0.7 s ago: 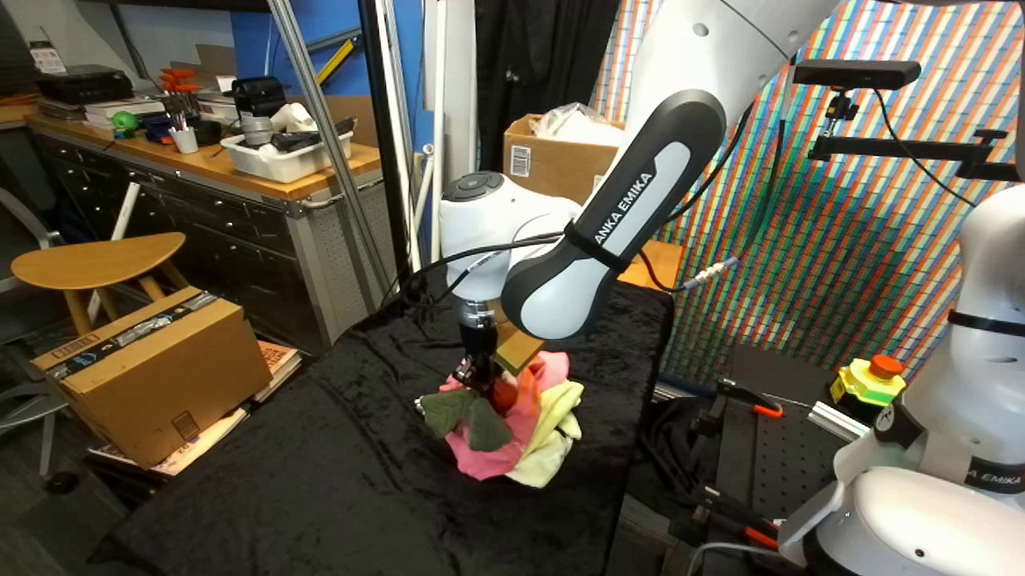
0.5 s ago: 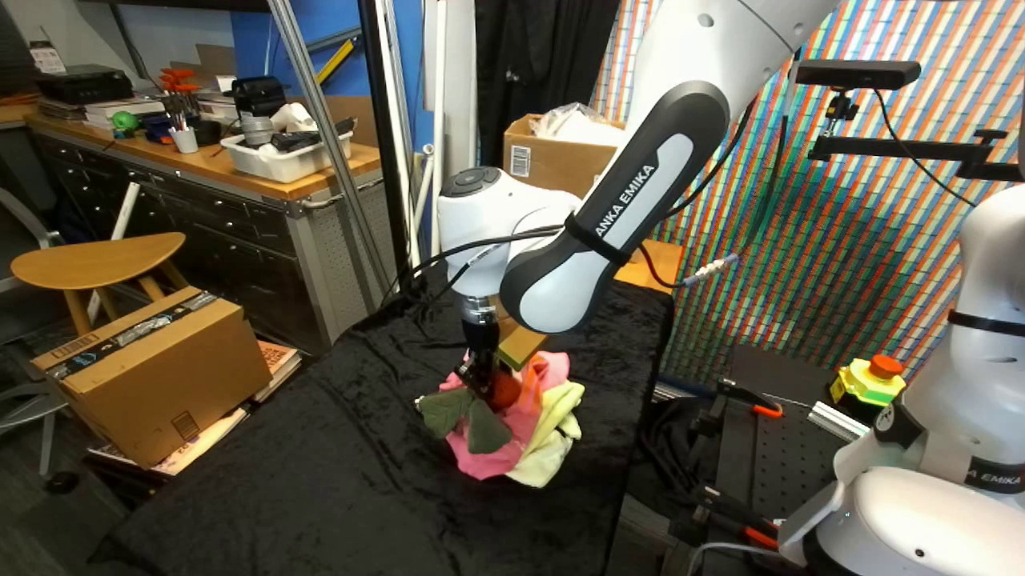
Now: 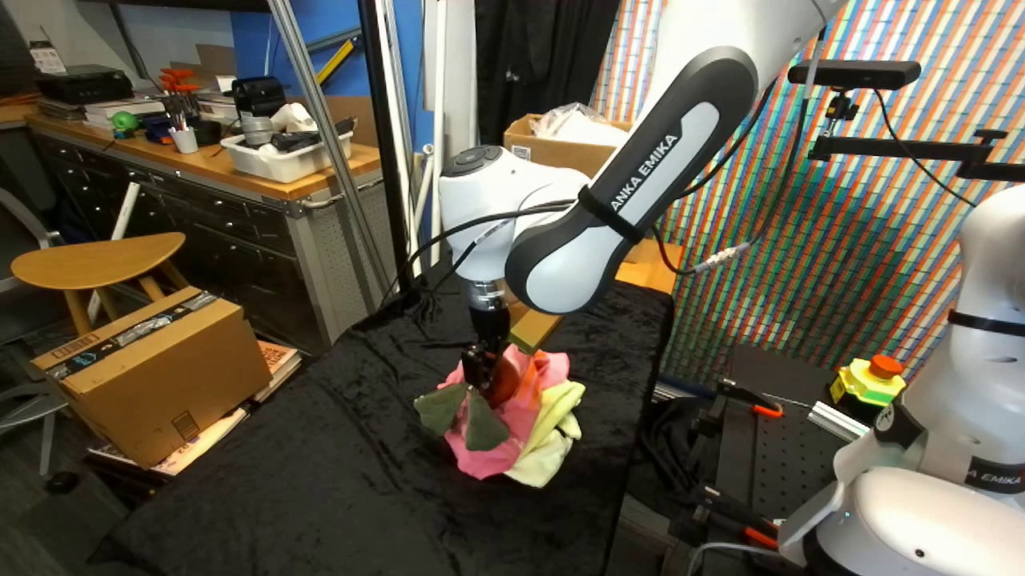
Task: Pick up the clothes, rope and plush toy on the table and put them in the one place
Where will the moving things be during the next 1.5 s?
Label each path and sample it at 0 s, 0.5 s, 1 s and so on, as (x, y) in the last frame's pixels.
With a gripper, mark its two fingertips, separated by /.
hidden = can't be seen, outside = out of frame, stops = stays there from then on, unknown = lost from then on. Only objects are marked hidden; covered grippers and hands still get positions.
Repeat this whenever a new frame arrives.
gripper: (522, 352)/(491, 389) (534, 343)/(508, 384) (577, 309)/(556, 349) (623, 267)/(606, 305)

